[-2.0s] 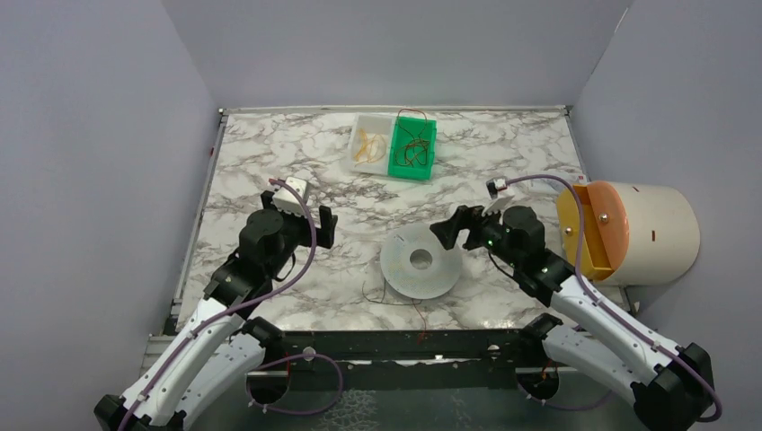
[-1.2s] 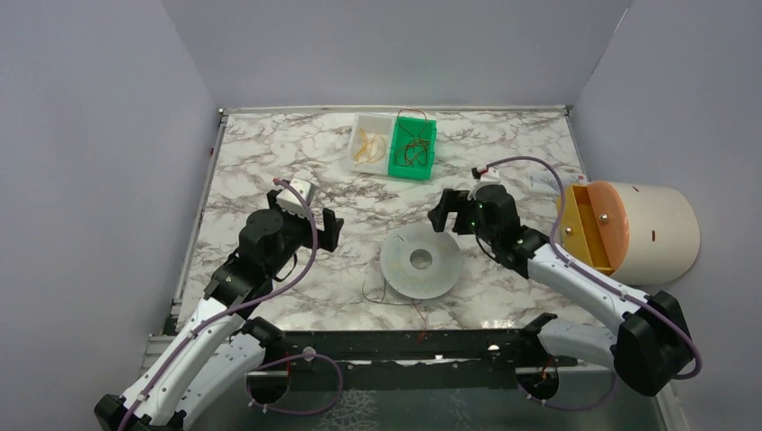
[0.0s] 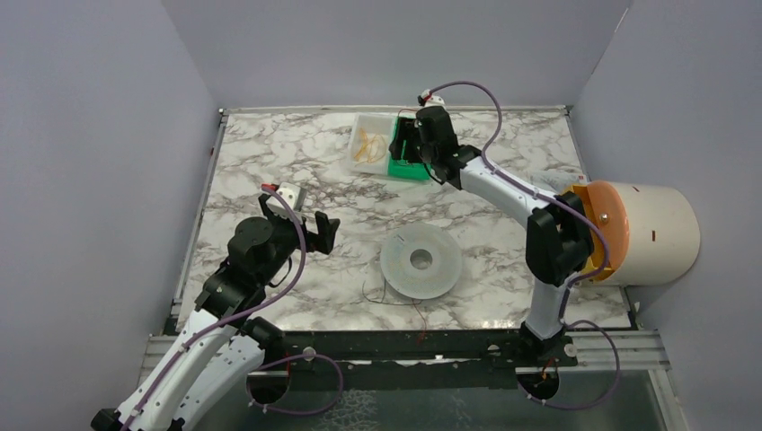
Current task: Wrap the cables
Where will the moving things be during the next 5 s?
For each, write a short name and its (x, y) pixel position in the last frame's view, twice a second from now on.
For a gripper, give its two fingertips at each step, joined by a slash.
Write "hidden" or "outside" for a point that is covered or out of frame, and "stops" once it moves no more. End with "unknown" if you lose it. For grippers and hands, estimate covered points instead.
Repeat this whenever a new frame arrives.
translucent white tray: (370, 143) (370, 143) (370, 143) (377, 147) (405, 161) (430, 166) (434, 166) stops
green bin with red wires: (412, 148) (412, 148) (412, 148) (419, 150) (448, 165) (474, 171) (478, 170) stops
thin yellow cable: (370, 146) (370, 146) (370, 146) (377, 150) (404, 165) (427, 171) (432, 171) stops
robot's right gripper: (391, 147)/(411, 148) (380, 154)/(398, 157) (381, 150)/(393, 152) (390, 153)/(398, 154) (419, 169)/(427, 170) (453, 177)/(460, 178) (453, 172)/(468, 173) (443, 143)/(459, 143) (431, 163)/(442, 164) (424, 164)/(434, 165) (424, 168)/(428, 169)

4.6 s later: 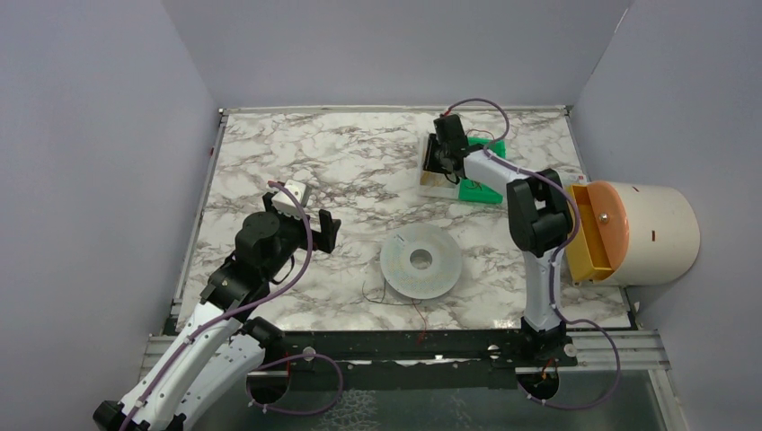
thin yellow cable: (437, 174) (437, 171) (437, 166) (433, 148) (423, 162) (416, 191) (410, 230) (393, 251) (385, 251) (381, 249) (382, 236)
robot's left gripper: (303, 208)/(338, 219) (303, 208)/(338, 219) (304, 208)/(339, 219) (304, 208)/(339, 219) (311, 208)/(344, 221) (329, 188)/(358, 208) (371, 177)/(381, 215) (403, 207)/(395, 252) (398, 246)/(396, 255) (395, 267)/(394, 269) (386, 286)/(386, 288)
robot's right gripper: (424, 165)/(433, 166) (426, 168)/(426, 169) (433, 147)/(433, 147) (444, 114)/(444, 114) (439, 118)/(439, 118) (440, 149)/(440, 149) (434, 194)/(434, 194) (405, 221)/(405, 221) (400, 218)/(400, 218) (401, 195)/(401, 195) (401, 166)/(401, 166)

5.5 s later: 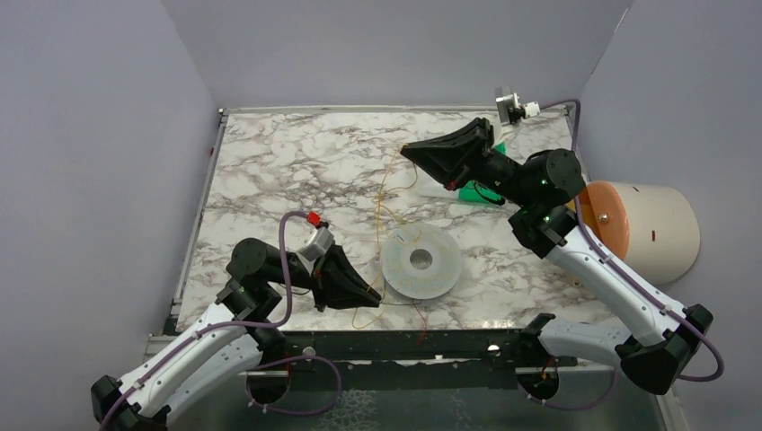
thin yellow cable: (387, 235) (392, 213) (421, 200) (444, 209) (452, 227) (446, 238) (438, 242) (436, 245) stops
robot's left gripper: (381, 300)/(380, 302) (378, 305)/(377, 308) (386, 296)/(386, 296) (405, 273)/(405, 273) (416, 268)/(416, 268) (418, 267)/(418, 267) (409, 264)/(409, 264) (400, 273)/(400, 273) (399, 273)/(399, 273) (400, 275)/(400, 275) (406, 271)/(406, 271)
robot's right gripper: (404, 148)/(404, 148) (420, 117)/(420, 117) (449, 113)/(449, 113) (484, 151)/(484, 151) (465, 181)/(481, 181) (438, 212)/(454, 204) (430, 258)/(436, 237) (413, 259)/(416, 236) (401, 266)/(401, 241) (394, 251)/(395, 243) (406, 245)/(406, 245)

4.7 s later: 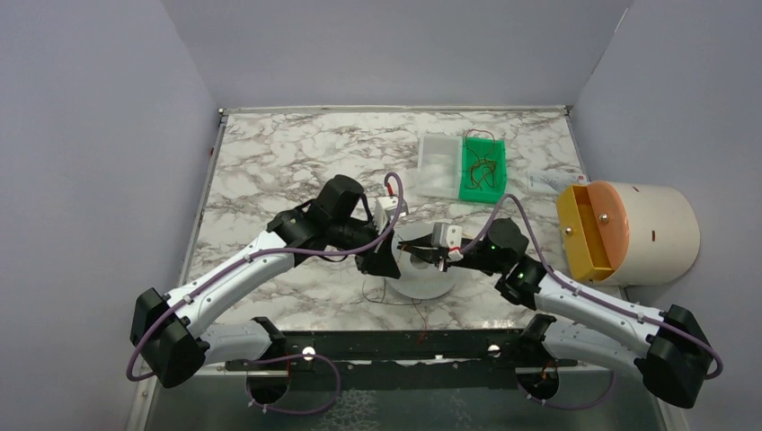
thin yellow cable: (433, 248) (433, 248) (431, 244) (433, 247) (431, 260) (424, 270) (421, 274) (422, 273) (428, 268) (436, 262) (436, 255)
robot's left gripper: (401, 275)/(401, 275) (404, 270)/(407, 276) (388, 240)/(403, 263) (364, 225)/(384, 251) (365, 236)/(380, 269) (388, 258)/(390, 295) (393, 277)/(389, 306) (392, 294)/(392, 294) (392, 290)/(392, 290) (391, 283)/(391, 283) (394, 259)/(394, 259)
robot's right gripper: (398, 245)/(398, 244) (409, 241)/(409, 241) (417, 233)/(417, 233) (426, 235)/(426, 235) (425, 251)/(425, 251) (413, 265)/(413, 265) (415, 268)/(415, 268) (417, 269)/(417, 269) (426, 220)/(426, 220) (449, 223)/(449, 222) (431, 251)/(446, 235)

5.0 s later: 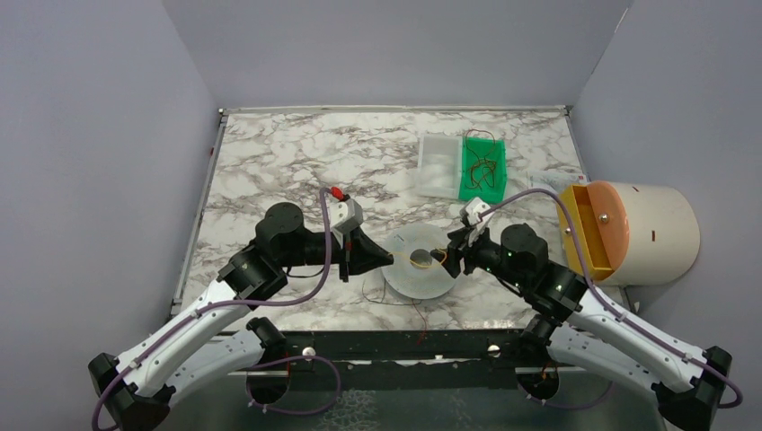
thin yellow cable: (436, 255) (437, 239) (437, 238) (437, 238) (436, 240) (436, 241) (438, 237) (448, 227) (470, 218) (479, 221) (480, 225)
robot's left gripper: (394, 260)/(394, 260) (393, 245)/(393, 245) (395, 243)/(395, 243) (397, 249)/(397, 249) (397, 256)/(397, 256) (399, 255)/(399, 255) (399, 250)/(401, 258) (377, 225)/(389, 250) (374, 225)/(391, 249) (395, 244)/(416, 266) (420, 256)/(447, 281)
robot's right gripper: (432, 251)/(446, 235) (435, 258)/(447, 232) (431, 259)/(441, 229) (423, 242)/(436, 213) (423, 239)/(434, 220) (436, 230)/(436, 230) (443, 226)/(443, 226) (452, 215)/(452, 215) (477, 209)/(477, 209) (496, 210)/(496, 210) (500, 216)/(500, 216)

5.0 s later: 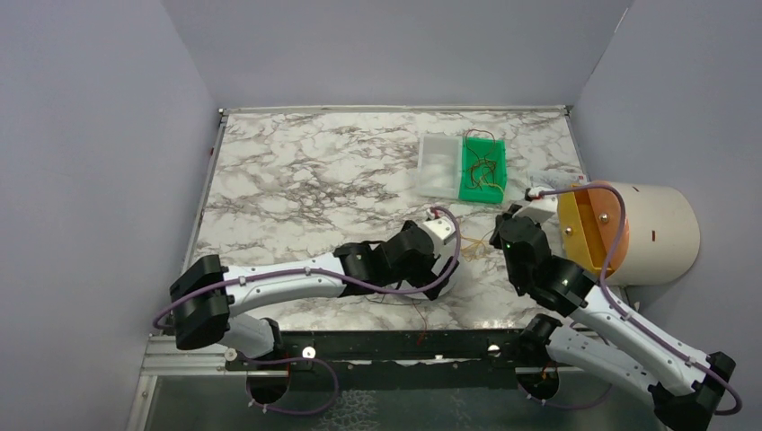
thin yellow cable: (480, 225) (478, 227) (476, 229) (475, 230) (473, 232) (470, 234) (465, 235) (463, 236) stops
translucent round cable spool: (420, 260) (420, 260) (419, 259) (415, 256) (406, 252) (395, 245) (394, 239) (391, 244) (388, 248) stops
robot's left gripper: (421, 256)/(447, 281) (432, 263)/(456, 290) (429, 264)/(453, 290) (428, 266)/(446, 287) (415, 246)/(436, 266) (391, 238)/(413, 252) (394, 239)/(412, 250) (388, 238)/(401, 243) (385, 243)/(396, 241) (384, 242)/(393, 239) (381, 240)/(389, 236)
robot's right gripper: (500, 216)/(500, 216) (507, 220)/(507, 220) (502, 218)/(502, 218) (502, 218)/(502, 218) (503, 218)/(503, 218) (499, 215)/(499, 215) (475, 213)/(475, 213) (463, 209)/(463, 209) (466, 210)/(466, 210) (465, 213)/(465, 213) (462, 217)/(462, 217)

